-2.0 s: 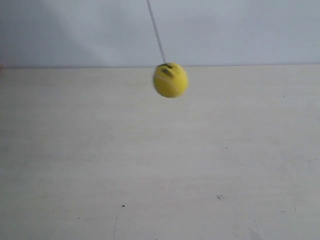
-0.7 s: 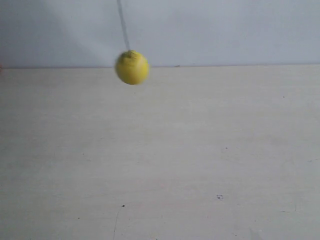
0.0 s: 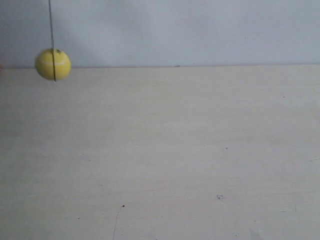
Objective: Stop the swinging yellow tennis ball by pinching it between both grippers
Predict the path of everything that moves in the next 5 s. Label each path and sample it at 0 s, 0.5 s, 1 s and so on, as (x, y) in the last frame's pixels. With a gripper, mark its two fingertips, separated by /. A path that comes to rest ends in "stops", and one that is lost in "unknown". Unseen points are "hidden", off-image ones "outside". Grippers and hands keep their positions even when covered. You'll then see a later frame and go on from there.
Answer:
yellow tennis ball: (53, 64) (121, 29) (189, 68) (115, 56) (111, 28) (155, 68) (100, 19) (89, 32) (102, 76) (97, 75) (92, 73)
robot's left gripper: outside outside outside outside (8, 12)/(11, 12) (27, 32)/(29, 33) (42, 48)/(44, 49) (32, 50)/(33, 51) (46, 66)/(46, 67) (56, 50)/(57, 51) (67, 49)/(67, 50)
robot's right gripper: outside outside outside (304, 53)/(304, 53) (297, 43)/(297, 43) (262, 61)/(262, 61) (233, 46)/(233, 46) (219, 58)/(219, 58) (204, 50)/(204, 50) (195, 58)/(195, 58) (192, 56)/(192, 56)

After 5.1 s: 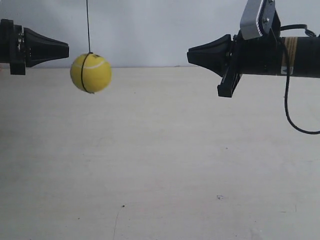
yellow tennis ball: (91, 73) (182, 32) (107, 59) (116, 55) (122, 54) (122, 65) (124, 69) (130, 67) (134, 65) (138, 66) (141, 67)
robot's left gripper: (68, 49)/(68, 51) (86, 47)/(86, 48) (86, 47)/(86, 48) (86, 47)/(86, 49) (104, 52)/(104, 53) (105, 51)/(105, 53) (117, 54)/(117, 56) (117, 54)/(117, 56) (118, 55)/(118, 56) (125, 61)/(125, 62) (125, 61)/(125, 62)
robot's right gripper: (190, 55)/(190, 55) (179, 62)/(179, 62) (180, 63)/(180, 63) (180, 58)/(180, 58) (178, 56)/(178, 56) (175, 57)/(175, 57) (161, 63)/(161, 63) stops

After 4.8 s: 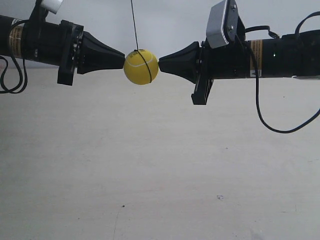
yellow tennis ball: (141, 67) (141, 67) (128, 68) (121, 70) (138, 70) (128, 75) (132, 75) (133, 76) (129, 76) (126, 78) (127, 79)
robot's left gripper: (125, 61)/(125, 62) (125, 61)/(125, 62) (106, 55)/(106, 56) (103, 54)/(103, 55) (103, 54)/(103, 55) (113, 65)/(113, 66) (117, 70)/(118, 71) (117, 70)/(118, 71) (115, 61)/(116, 63) stops
robot's right gripper: (160, 64)/(160, 64) (160, 65)/(160, 65) (166, 66)/(166, 66) (177, 57)/(177, 57) (177, 58)/(177, 58) (175, 60)/(175, 60) (165, 64)/(165, 64) (165, 64)/(165, 64) (165, 65)/(165, 65) (151, 76)/(151, 76) (150, 77)/(150, 77)

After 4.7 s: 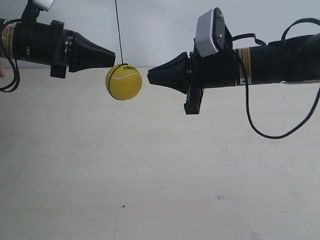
yellow tennis ball: (124, 82) (129, 76) (129, 81) (129, 84) (129, 83) (130, 82) (129, 82) (127, 83) (126, 82) stops
robot's left gripper: (115, 60)/(115, 61) (115, 60)/(115, 61) (118, 60)/(118, 62) (123, 62)/(123, 63) (123, 62)/(123, 63) (122, 62)/(122, 63) (113, 59)/(114, 60) (86, 43)/(86, 44) outside outside outside
robot's right gripper: (150, 76)/(150, 76) (150, 77)/(150, 77) (148, 76)/(148, 76) (148, 75)/(148, 75) (148, 75)/(148, 75) (149, 76)/(149, 76) (150, 76)/(150, 76) (166, 62)/(166, 62) outside outside outside

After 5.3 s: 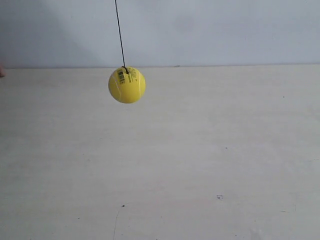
yellow tennis ball: (127, 85) (123, 87) (126, 86) (127, 88) (123, 91) (126, 91) (126, 94) (124, 96) (124, 98) (124, 100) (124, 101)
robot's right gripper: outside outside outside outside (319, 133)/(319, 133) (319, 133)/(319, 133) outside outside outside outside outside

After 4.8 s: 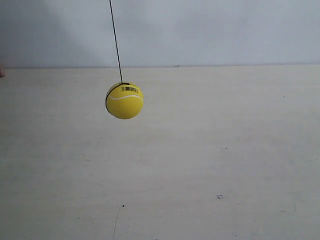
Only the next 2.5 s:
yellow tennis ball: (125, 101) (124, 103) (121, 109) (122, 109) (112, 128) (109, 133)

